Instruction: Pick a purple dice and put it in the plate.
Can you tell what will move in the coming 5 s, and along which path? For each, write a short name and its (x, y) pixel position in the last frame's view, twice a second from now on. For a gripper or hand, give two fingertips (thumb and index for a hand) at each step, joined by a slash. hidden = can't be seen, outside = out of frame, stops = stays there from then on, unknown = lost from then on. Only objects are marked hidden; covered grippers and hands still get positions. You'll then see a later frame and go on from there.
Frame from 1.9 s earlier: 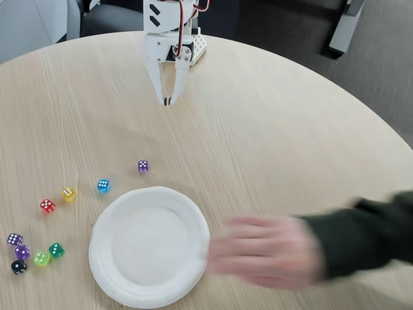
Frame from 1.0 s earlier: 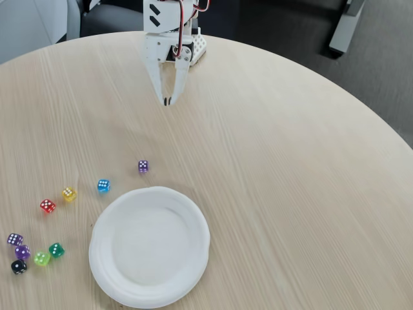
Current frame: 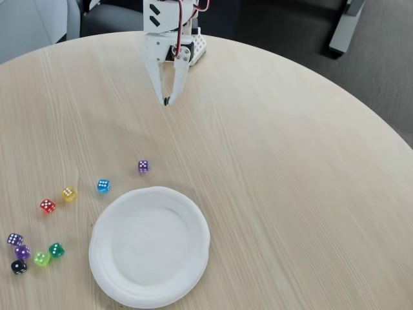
gripper: (165, 105)/(165, 105) (166, 106)/(167, 106) (162, 129)/(169, 130) (157, 144)/(167, 147) (164, 132)/(177, 141) (165, 131)/(178, 143) (166, 135)/(180, 148) (162, 154)/(176, 165) (160, 167)/(176, 180) (159, 178)/(173, 191) (150, 173)/(161, 188)

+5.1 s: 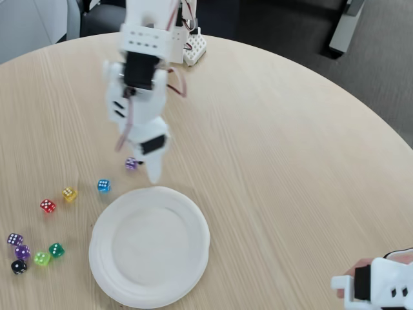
purple die: (131, 164) (128, 163) hidden hidden (125, 163) hidden hidden hidden hidden hidden (94, 160)
human hand: (368, 308)/(339, 294) (375, 307)/(348, 286) (379, 305)/(356, 279) (377, 308)/(355, 284) (377, 308)/(357, 285) outside outside outside (385, 308)/(376, 287) (379, 284)/(372, 263) (373, 259)/(369, 239)
gripper: (142, 167)/(151, 183) (134, 164)/(139, 180) (120, 159)/(122, 175) (119, 159)/(121, 171) (119, 159)/(121, 168) (120, 158)/(122, 170) (123, 157)/(125, 170) (123, 157)/(125, 163) (122, 157)/(123, 161) (113, 155)/(114, 159) (98, 162)/(100, 166)

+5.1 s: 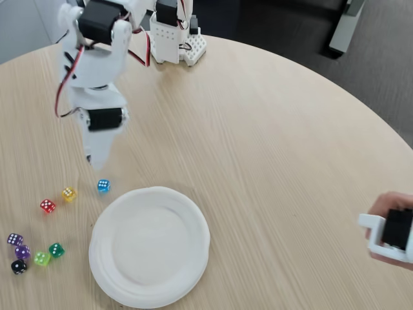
purple die: (94, 160) (106, 180) (139, 189) (144, 206) (148, 222) (149, 225) stops
human hand: (372, 254)/(368, 234) (346, 271)/(337, 249) (339, 309)/(315, 302) outside outside outside outside outside outside outside outside
gripper: (92, 165)/(93, 168) (94, 183)/(96, 187) (136, 193)/(139, 197) (151, 195)/(157, 202) (152, 192)/(152, 192) (175, 118)/(175, 118) (182, 118)/(182, 118) (179, 112)/(179, 112) (178, 105)/(181, 105) stops

